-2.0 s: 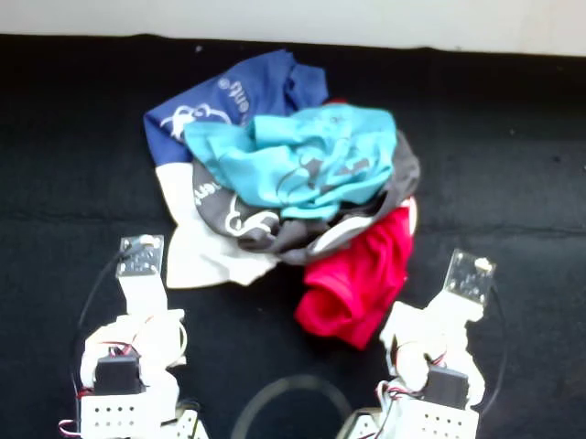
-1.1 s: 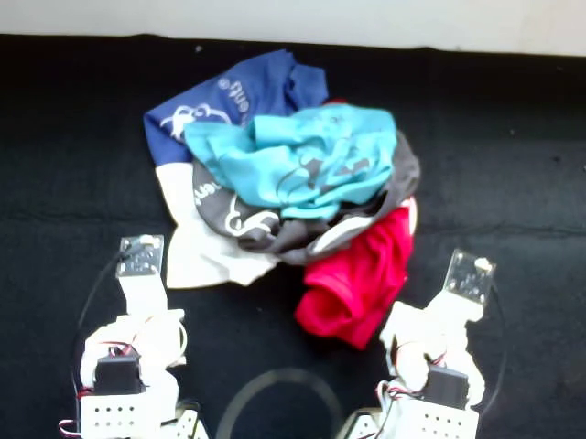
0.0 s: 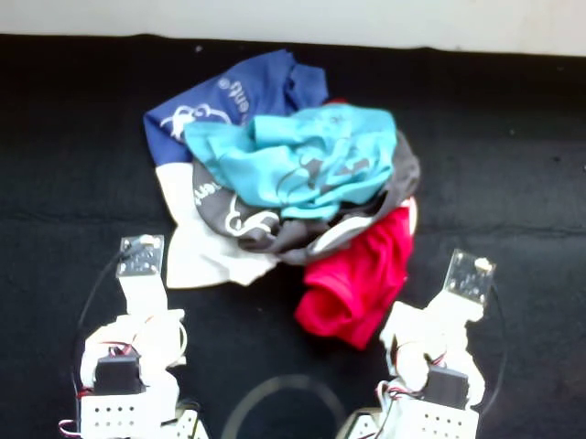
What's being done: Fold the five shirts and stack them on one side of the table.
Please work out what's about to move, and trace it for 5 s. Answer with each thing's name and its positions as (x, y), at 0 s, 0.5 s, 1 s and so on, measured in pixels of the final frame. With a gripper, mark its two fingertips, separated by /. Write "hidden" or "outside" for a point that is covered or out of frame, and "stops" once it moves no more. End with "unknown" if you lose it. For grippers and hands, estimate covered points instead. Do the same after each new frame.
turquoise shirt: (300, 159) (300, 159) (300, 159) (300, 159) (301, 159) (297, 158) (227, 176) (70, 237) (21, 255) stops
dark gray shirt: (307, 203) (307, 203) (307, 203) (307, 203) (307, 203) (303, 207) (244, 228) (93, 278) (47, 297) (42, 300) (38, 310)
dark blue shirt: (236, 119) (236, 119) (236, 119) (236, 119) (236, 119) (235, 119) (218, 128) (172, 152) (159, 160) stops
red shirt: (349, 232) (349, 232) (349, 232) (349, 232) (349, 232) (347, 232) (337, 229) stops
left gripper: (146, 318)/(156, 318) (154, 276)/(194, 276) (168, 243)/(216, 246) (183, 210)/(237, 215) (196, 187)/(255, 194) (200, 208)/(243, 211) (157, 214)/(167, 216) outside outside outside (130, 177)/(187, 177)
right gripper: (423, 316)/(433, 318) (423, 316)/(433, 318) (423, 316)/(433, 318) (423, 316)/(433, 318) (423, 316)/(433, 318) (423, 315)/(433, 318) (421, 313)/(431, 316) (419, 306)/(429, 308) (409, 277)/(418, 277) (427, 250)/(437, 250) (448, 235)/(457, 236)

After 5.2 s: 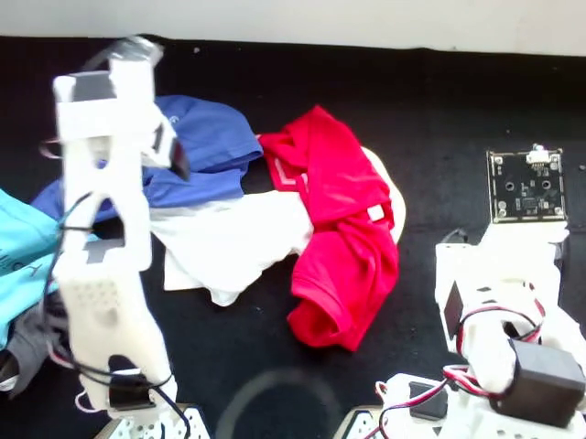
turquoise shirt: (18, 259) (18, 259) (17, 259) (12, 262) (4, 273) hidden hidden (2, 284) stops
dark gray shirt: (37, 316) (37, 316) (35, 316) (29, 319) (19, 329) (16, 335) hidden (16, 337) stops
dark blue shirt: (158, 160) (158, 163) (123, 158) (58, 175) (7, 207) (1, 215) stops
white shirt: (255, 224) (255, 226) (192, 222) (107, 230) (47, 255) (40, 266) stops
red shirt: (335, 227) (335, 227) (316, 227) (304, 228) stops
left gripper: (130, 177)/(187, 177) (159, 201)/(208, 199) outside outside outside outside (23, 169)/(92, 160) (155, 168)/(214, 171) (274, 179)/(327, 193) (285, 184)/(320, 194) (267, 180)/(284, 184)
right gripper: (456, 230)/(465, 231) (454, 245)/(463, 246) (454, 245)/(463, 246) (454, 245)/(463, 246) (454, 245)/(463, 246) (454, 245)/(463, 246) (452, 260)/(462, 261) (452, 270)/(462, 271) (478, 275)/(488, 278) (495, 279)/(505, 283) (494, 279)/(504, 283)

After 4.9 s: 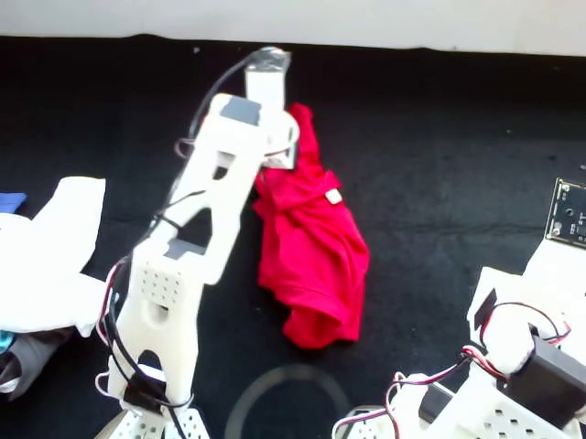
red shirt: (302, 227) (302, 227) (303, 229) (302, 227) (301, 225) (293, 216) (247, 214) (219, 218) stops
left gripper: (271, 178)/(282, 181) (252, 187)/(292, 198) (284, 219)/(305, 226) (298, 202)/(307, 206) (294, 193)/(303, 196) (251, 153)/(260, 155) (133, 148)/(143, 148) (81, 176)/(91, 175) (68, 207)/(77, 207) stops
right gripper: (494, 279)/(504, 283) (494, 279)/(504, 283) (494, 279)/(504, 283) (494, 279)/(504, 283) (494, 279)/(504, 283) (485, 277)/(495, 280) (404, 262)/(427, 259) (332, 264)/(364, 256) (280, 279)/(313, 267) (281, 281)/(305, 273) (289, 274)/(299, 271)

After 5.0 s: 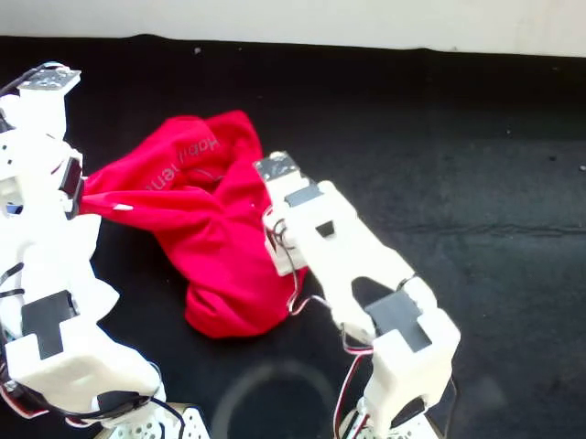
red shirt: (216, 219) (241, 207) (309, 154) (318, 129) (342, 168) (346, 209) (337, 244) (322, 229) (306, 192) (298, 193) (299, 209)
left gripper: (70, 209)/(79, 209) (98, 225)/(107, 226) (112, 145)/(124, 145) (93, 116)/(108, 117) (92, 116)/(109, 117) (84, 161)/(101, 161) (82, 206)/(100, 205) (106, 165)/(122, 166) (156, 109)/(167, 111) (165, 106)/(175, 108) (173, 134)/(182, 135)
right gripper: (289, 274)/(299, 271) (355, 192)/(365, 191) (442, 99)/(454, 99) (523, 32)/(541, 31) (570, 27)/(580, 29) (579, 122)/(584, 125) (571, 190)/(581, 193) (533, 91)/(553, 92) (454, 47)/(466, 48) (416, 67)/(427, 67) (391, 102)/(401, 102)

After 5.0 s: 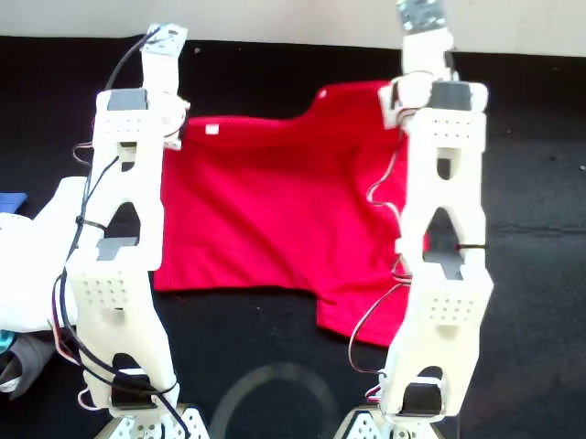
red shirt: (299, 209) (299, 226) (299, 232) (299, 239) (299, 246) (299, 248) (299, 248) (300, 247) (306, 229) (311, 213) (311, 210)
left gripper: (173, 134)/(182, 135) (173, 183)/(183, 185) (162, 209)/(172, 211) (156, 238)/(166, 240) (156, 263)/(165, 265) (160, 273)/(169, 275) (148, 263)/(188, 273) (168, 210)/(179, 213) (179, 193)/(189, 195) (186, 180)/(195, 182) (180, 183)/(190, 185)
right gripper: (391, 102)/(401, 102) (383, 168)/(392, 167) (393, 189)/(402, 189) (395, 237)/(404, 236) (406, 272)/(415, 271) (395, 299)/(405, 297) (390, 282)/(409, 277) (375, 222)/(391, 219) (382, 199)/(396, 197) (391, 177)/(402, 176) (406, 155)/(416, 155)

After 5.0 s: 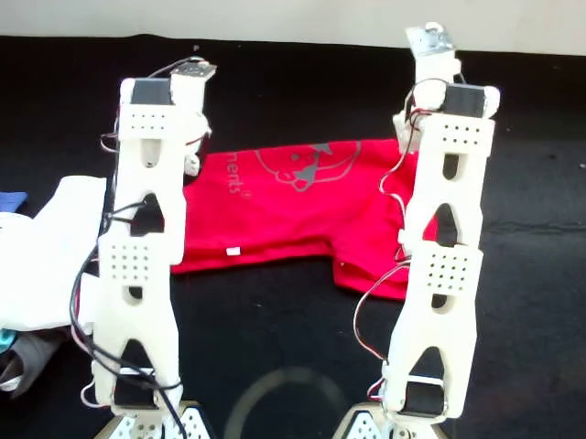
left gripper: (180, 183)/(190, 185) (173, 235)/(182, 238) (172, 246)/(181, 248) (170, 268)/(180, 270) (170, 273)/(179, 274) (170, 269)/(179, 271) stops
right gripper: (406, 155)/(416, 155) (418, 146)/(428, 146) (411, 203)/(423, 203) (390, 261)/(403, 259) (379, 270)/(399, 266) (359, 275)/(383, 268) (390, 283)/(409, 279) (401, 280)/(414, 278) (412, 282)/(422, 280) (402, 293)/(414, 288) (379, 298)/(394, 291)

